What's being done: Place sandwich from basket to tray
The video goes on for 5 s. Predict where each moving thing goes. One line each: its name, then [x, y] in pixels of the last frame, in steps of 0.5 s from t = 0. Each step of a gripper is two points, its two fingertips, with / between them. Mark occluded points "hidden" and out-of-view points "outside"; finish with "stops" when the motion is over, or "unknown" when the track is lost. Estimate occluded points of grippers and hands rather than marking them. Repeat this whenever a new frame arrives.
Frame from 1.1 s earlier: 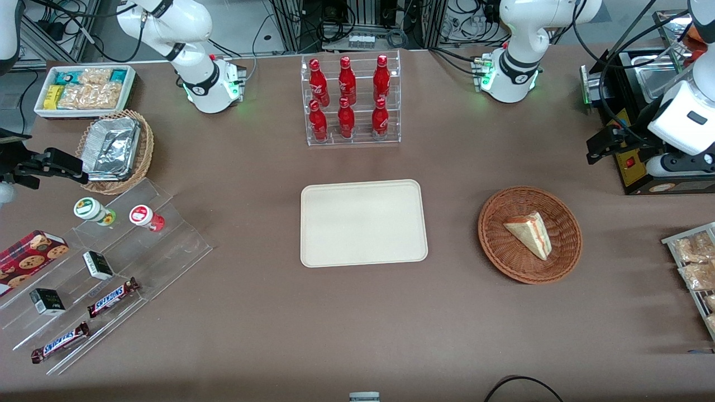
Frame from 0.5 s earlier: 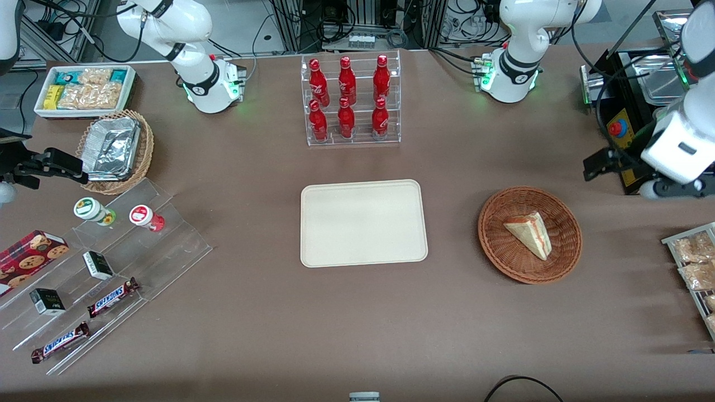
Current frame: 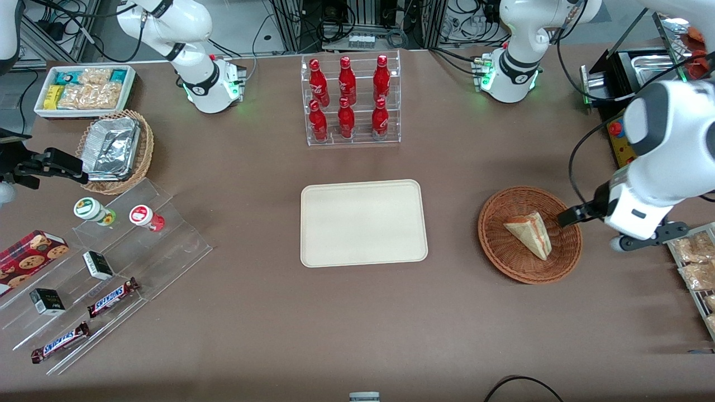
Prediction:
triangular sandwich: [531, 233] [531, 233] [531, 233] [531, 233] [531, 233] [531, 234] [534, 229] [540, 218] [477, 216] [404, 223] [370, 225]
gripper: [563, 223]/[599, 213] [523, 233]/[551, 217] [522, 228]/[547, 213] [528, 229]/[552, 213] [523, 230]/[547, 214] [521, 231]/[538, 219] [525, 227]/[531, 223] [534, 204]/[539, 201] [470, 194]/[475, 192] [395, 201]/[400, 200] [366, 207]/[371, 207]

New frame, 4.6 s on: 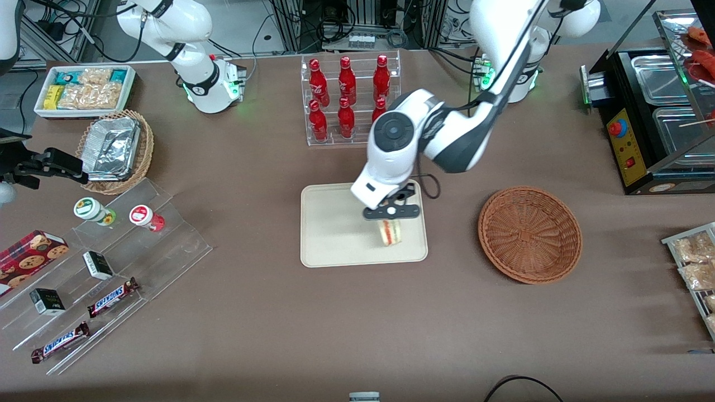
triangular sandwich: [389, 224] [364, 226] stops
gripper: [384, 203]/[389, 203] [361, 206]/[365, 207] [357, 207]/[362, 207] [347, 211]/[372, 211] [385, 211]/[422, 206] [449, 205]/[489, 194] [510, 201]/[552, 190] [562, 189]/[606, 180] [578, 162]/[622, 159] [579, 141]/[624, 139] [586, 147]/[631, 146]

